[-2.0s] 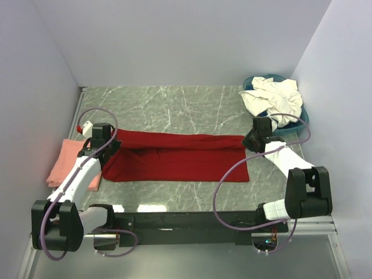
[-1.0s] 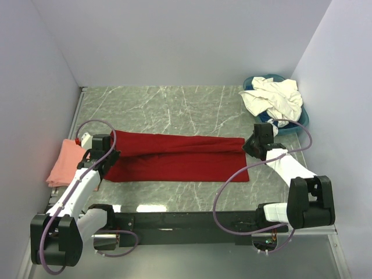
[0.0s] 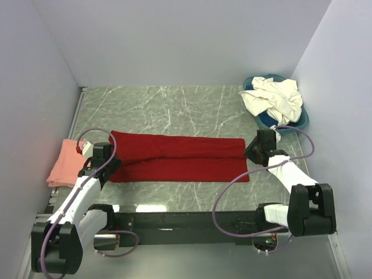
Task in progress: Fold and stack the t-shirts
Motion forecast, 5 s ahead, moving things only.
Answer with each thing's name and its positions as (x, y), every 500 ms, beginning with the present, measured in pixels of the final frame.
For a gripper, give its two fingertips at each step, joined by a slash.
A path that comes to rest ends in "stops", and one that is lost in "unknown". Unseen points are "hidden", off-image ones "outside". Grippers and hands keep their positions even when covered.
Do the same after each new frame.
dark red t-shirt: (176, 159) (176, 159) (176, 159) (176, 159) (176, 159) (176, 159) (176, 158) (181, 153) (189, 148) (194, 146) (194, 146)
robot's left gripper: (115, 164)/(118, 160) (115, 158)/(118, 153) (135, 151)/(138, 149) (134, 158)/(136, 156) (133, 160)/(136, 158) (133, 158)/(135, 156) (131, 157)/(133, 155) (140, 144)/(141, 142) (167, 113)/(172, 109) (167, 107)/(175, 101) (166, 120)/(167, 119)
robot's right gripper: (244, 153)/(248, 156) (227, 137)/(232, 140) (206, 143)/(211, 144) (206, 153)/(211, 154) (210, 162)/(215, 162) (213, 156)/(218, 156) (214, 158)/(219, 158) (212, 171)/(216, 172) (181, 172)/(185, 172) (188, 154)/(193, 154) (207, 169)/(214, 169)

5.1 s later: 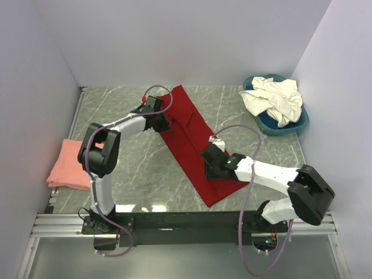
dark red t-shirt: (194, 146) (185, 144) (179, 144) (179, 144) (179, 144) (179, 144) (179, 144) (179, 144) (179, 146) stops
robot's left gripper: (168, 128)/(170, 127) (161, 126)/(163, 125) (148, 112)/(154, 108) (157, 156)/(161, 154) (163, 180)/(168, 177) (163, 190)/(169, 187) (166, 192)/(167, 191) (166, 192)/(166, 192) (162, 194)/(162, 194) (160, 194)/(160, 194) (156, 193)/(162, 191)
robot's right gripper: (206, 174)/(213, 174) (184, 179)/(191, 178) (158, 163)/(164, 163) (196, 176)/(201, 175) (205, 183)/(210, 182) (204, 187)/(208, 186) (206, 188)/(206, 188) (210, 187)/(210, 187) (216, 188)/(216, 188) (215, 196)/(215, 196) (206, 186)/(209, 185)

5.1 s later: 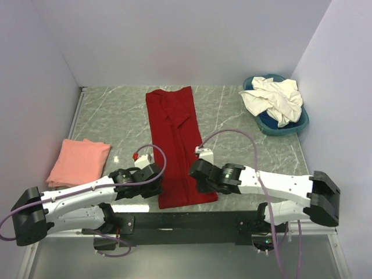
robot's left gripper: (156, 192)/(163, 190) (155, 190)/(162, 188) (155, 189)/(161, 187) (156, 189)/(162, 187) (157, 198)/(163, 195) (161, 202)/(164, 200) (155, 200)/(155, 200) (152, 204)/(158, 200) (149, 205)/(155, 201) (153, 205)/(157, 203) (155, 205)/(158, 202)
robot's right gripper: (197, 187)/(200, 186) (188, 195)/(192, 193) (189, 196)/(189, 196) (187, 197)/(187, 197) (186, 196)/(190, 194) (209, 178)/(213, 179) (210, 190)/(214, 191) (209, 194)/(213, 195) (208, 195)/(212, 195) (208, 198)/(211, 198) (206, 200)/(208, 200)

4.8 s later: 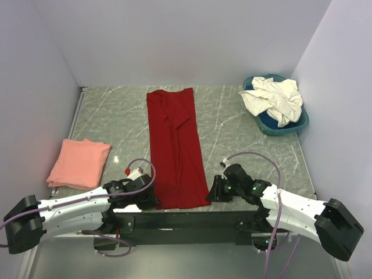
dark red t-shirt: (176, 150) (177, 151) (177, 151) (176, 153) (175, 140) (175, 132) (174, 128) (174, 127) (174, 127) (173, 129) (174, 135)
robot's left gripper: (155, 204)/(159, 202) (153, 206)/(156, 205) (158, 206)/(158, 206) (154, 208)/(154, 208) (154, 167)/(154, 167) (153, 139)/(153, 139) (152, 126)/(152, 126) (145, 126)/(153, 119) (166, 135)/(166, 135) (163, 155)/(163, 155) (166, 163)/(166, 163)
robot's right gripper: (206, 199)/(210, 200) (210, 201)/(210, 201) (211, 201)/(211, 201) (207, 200)/(207, 200) (202, 161)/(202, 161) (197, 134)/(197, 134) (197, 125)/(197, 125) (200, 121)/(206, 123) (188, 130)/(194, 130) (191, 153)/(197, 153) (192, 166)/(198, 166)

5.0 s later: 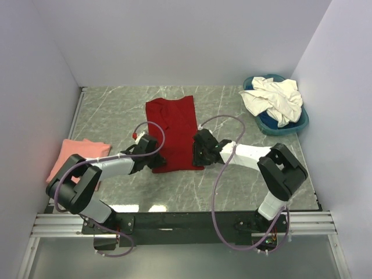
dark red t-shirt: (174, 135) (176, 145) (176, 147) (176, 147) (176, 147) (176, 147) (176, 150) (178, 154) (180, 156) stops
robot's left gripper: (165, 161)/(165, 161) (165, 175)/(165, 175) (156, 177)/(157, 177) (155, 183)/(155, 183) (149, 187)/(153, 184) (153, 187)/(157, 184) (155, 186)/(155, 186) (153, 193)/(154, 193) (152, 176)/(156, 174) (160, 151)/(160, 151) (156, 151)/(156, 151)
robot's right gripper: (193, 164)/(198, 164) (199, 177)/(204, 177) (204, 177)/(209, 177) (204, 178)/(210, 178) (204, 179)/(209, 179) (204, 181)/(207, 181) (206, 182)/(206, 182) (210, 193)/(210, 193) (211, 163)/(215, 164) (202, 143)/(203, 143) (206, 149)/(206, 149)

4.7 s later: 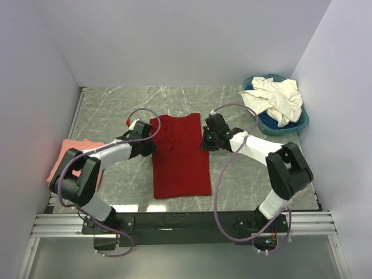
robot's left gripper: (155, 150)/(155, 150) (155, 151)/(155, 151) (153, 129)/(153, 129) (154, 122)/(154, 122) (154, 119)/(154, 119) (151, 109)/(154, 107) (147, 152)/(151, 149) (152, 181)/(157, 177) (152, 194)/(158, 190) (157, 194)/(159, 193) (158, 194)/(158, 194)
robot's right gripper: (201, 148)/(202, 148) (208, 149)/(208, 149) (194, 113)/(194, 113) (196, 114)/(196, 114) (199, 114)/(199, 114) (204, 101)/(206, 103) (213, 145)/(216, 146) (208, 184)/(212, 184) (207, 190)/(211, 191) stops

